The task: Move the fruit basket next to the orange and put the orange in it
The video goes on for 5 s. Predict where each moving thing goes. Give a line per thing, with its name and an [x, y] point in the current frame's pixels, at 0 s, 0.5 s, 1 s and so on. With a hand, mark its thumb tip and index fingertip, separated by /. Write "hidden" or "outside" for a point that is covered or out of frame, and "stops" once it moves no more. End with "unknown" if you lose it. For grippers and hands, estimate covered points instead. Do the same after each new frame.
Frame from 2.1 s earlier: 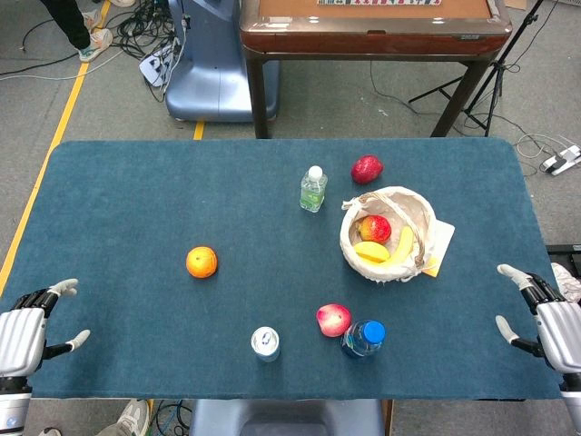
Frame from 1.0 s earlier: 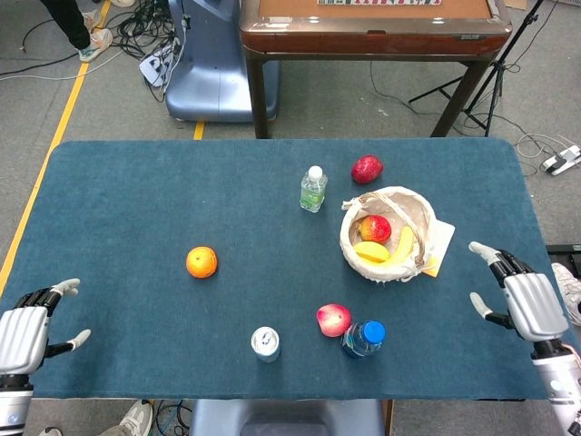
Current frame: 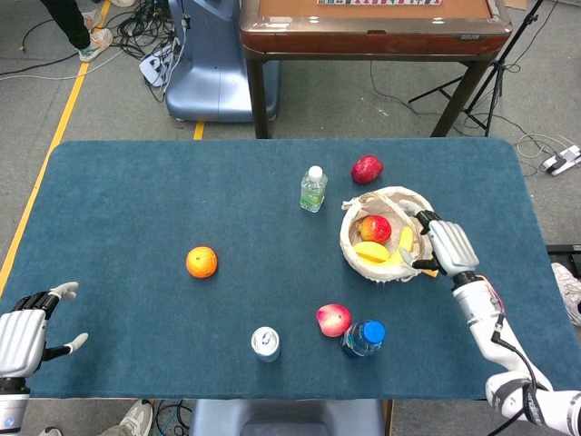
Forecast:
cloth-lined wicker basket: [388, 233] [388, 233] [382, 236] [362, 241] [327, 228] [294, 230] [272, 228] [260, 223] [257, 218] stops
red-yellow pomegranate: [374, 229] [374, 229] [367, 231] [346, 240] [313, 227] [281, 229] [262, 230] [252, 225] [249, 219] stops
banana: [399, 250] [399, 250] [394, 255] [378, 262] [344, 250] [312, 250] [293, 244] [279, 236] [274, 232] stops
yellow starfruit: [371, 252] [371, 252] [367, 256] [351, 265] [319, 252] [291, 254] [272, 252] [258, 246] [252, 240] stops
left robot hand: [86, 335]/[77, 284] [85, 336]/[75, 286] [81, 338]/[71, 287] [78, 338]/[69, 287] [74, 339]/[63, 288] [70, 340]/[58, 289] [65, 341]/[52, 290] [62, 341]/[49, 290] [64, 334]/[53, 283] [81, 319]/[74, 268] [114, 306]/[114, 254]
right robot hand: [400, 250]/[400, 203] [389, 245]/[391, 203] [388, 236]/[381, 227] [375, 232]/[373, 224] [336, 225]/[327, 222] [298, 224]/[291, 222] [275, 217]/[269, 214] [258, 225]/[257, 195] [270, 232]/[274, 176] [334, 238]/[338, 179] [427, 263]/[435, 208]

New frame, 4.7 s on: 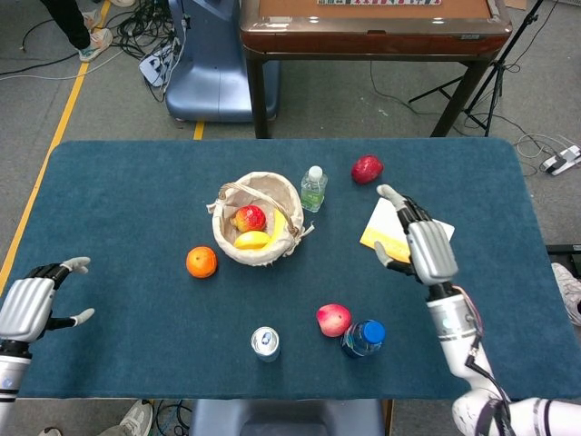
orange: [202, 262] [202, 262] [202, 262] [202, 262] [203, 261] [188, 257] [170, 237] [207, 234] [223, 223] [235, 229] [235, 229]
left robot hand: [93, 311]/[89, 260] [133, 302]/[135, 250] [162, 292]/[167, 238] [186, 285]/[191, 235] [199, 279]/[198, 239] [187, 274]/[183, 239] [169, 257]/[164, 219] [205, 255]/[201, 214] [216, 245]/[218, 194] [186, 248]/[178, 185] [140, 287]/[129, 225]
right robot hand: [377, 243]/[379, 188] [471, 281]/[484, 225] [492, 288]/[509, 234] [507, 292]/[526, 239] [515, 292]/[537, 239] [515, 290]/[536, 238] [508, 289]/[528, 237] [510, 289]/[530, 237] [514, 290]/[533, 237] [513, 290]/[532, 238] [500, 301]/[511, 247]

